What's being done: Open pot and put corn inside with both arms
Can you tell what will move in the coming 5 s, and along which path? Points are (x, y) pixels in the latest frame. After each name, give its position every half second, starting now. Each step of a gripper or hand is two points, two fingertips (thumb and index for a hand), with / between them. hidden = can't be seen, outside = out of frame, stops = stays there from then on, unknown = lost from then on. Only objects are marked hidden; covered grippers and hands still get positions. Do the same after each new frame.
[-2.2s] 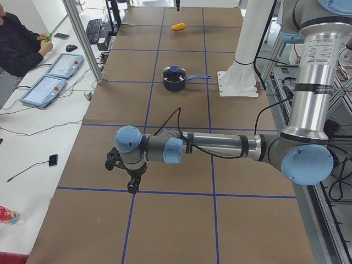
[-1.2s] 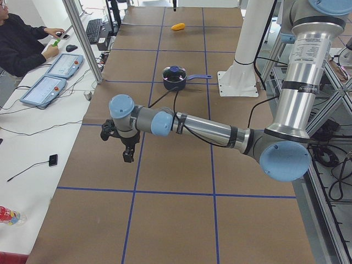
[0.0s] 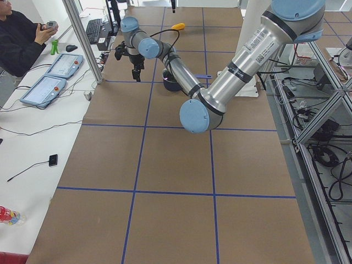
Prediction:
smartphone: (51, 25) (53, 27) (55, 28) (58, 29) (57, 29) stops
hand on the right: (42, 27)/(47, 24) (38, 19)/(40, 16) (34, 11)/(33, 9) (30, 3)/(27, 1) (42, 10)/(41, 9) (54, 18)/(57, 18) (59, 21)/(63, 23) (57, 22)/(60, 24) stops
robot's left gripper: (138, 82)/(142, 71) (145, 74)/(149, 64) (151, 72)/(155, 63) (157, 70)/(161, 61) (159, 69)/(164, 60) stops
robot's right gripper: (174, 13)/(173, 8) (175, 17)/(174, 12) (176, 20)/(174, 15) (176, 23)/(173, 18) (177, 24)/(174, 20) (179, 27)/(175, 23) (180, 28)/(177, 24) (181, 28)/(178, 24) stops

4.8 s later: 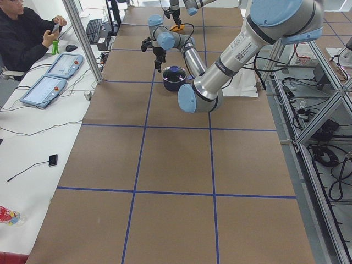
glass lid with blue knob: (174, 73) (174, 73) (174, 73) (174, 73) (174, 73) (174, 73) (174, 72) (170, 72) (164, 79) (157, 90) (150, 102)
yellow corn cob: (178, 27) (176, 26) (175, 25) hidden hidden hidden hidden hidden hidden hidden (179, 64)
robot's left gripper: (160, 72)/(164, 63) (161, 70)/(165, 61) (167, 70)/(172, 61) (171, 72)/(176, 64) (173, 74)/(177, 66) (173, 74)/(176, 67) (173, 73)/(176, 67) (168, 71)/(171, 65) (160, 79)/(163, 72) (152, 92)/(156, 85) (147, 103)/(152, 96)
robot's right gripper: (180, 29)/(178, 27) (179, 28)/(177, 27) (177, 26)/(175, 24) (176, 26)/(174, 25) (173, 26)/(172, 25) (173, 28)/(171, 27) (173, 31)/(171, 30) (173, 39)/(172, 38) (178, 53)/(176, 52) (181, 62)/(180, 60) (179, 67)/(177, 66)

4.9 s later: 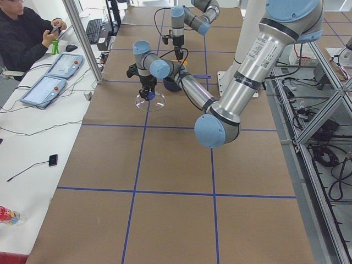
glass lid with blue knob: (150, 101) (150, 113) (150, 125) (151, 132) (153, 137) (154, 137) stops
yellow corn cob: (179, 63) (178, 72) (178, 80) stops
robot's left gripper: (147, 102)/(153, 95) (145, 111)/(151, 104) (146, 125)/(153, 118) (148, 136)/(154, 128) (150, 138)/(155, 130) (150, 138)/(156, 130) (151, 139)/(157, 131) (152, 139)/(158, 131) (150, 139)/(159, 127) (142, 136)/(151, 124) (131, 139)/(140, 126)
robot's right gripper: (179, 67)/(177, 65) (178, 69)/(176, 65) (178, 67)/(175, 63) (176, 66)/(173, 62) (176, 66)/(173, 62) (176, 66)/(173, 62) (176, 66)/(173, 62) (176, 66)/(173, 62) (175, 64)/(173, 60) (167, 51)/(166, 47) (161, 39)/(161, 35)

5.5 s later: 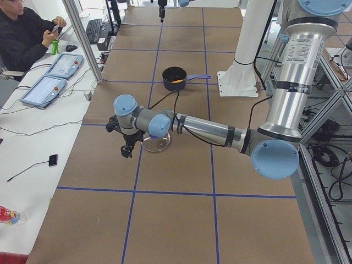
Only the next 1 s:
robot's left gripper: (131, 155)/(141, 141) (132, 170)/(142, 154) (137, 179)/(146, 162)
robot's right gripper: (162, 24)/(160, 19) (165, 15)/(164, 10) (165, 7)/(165, 3)

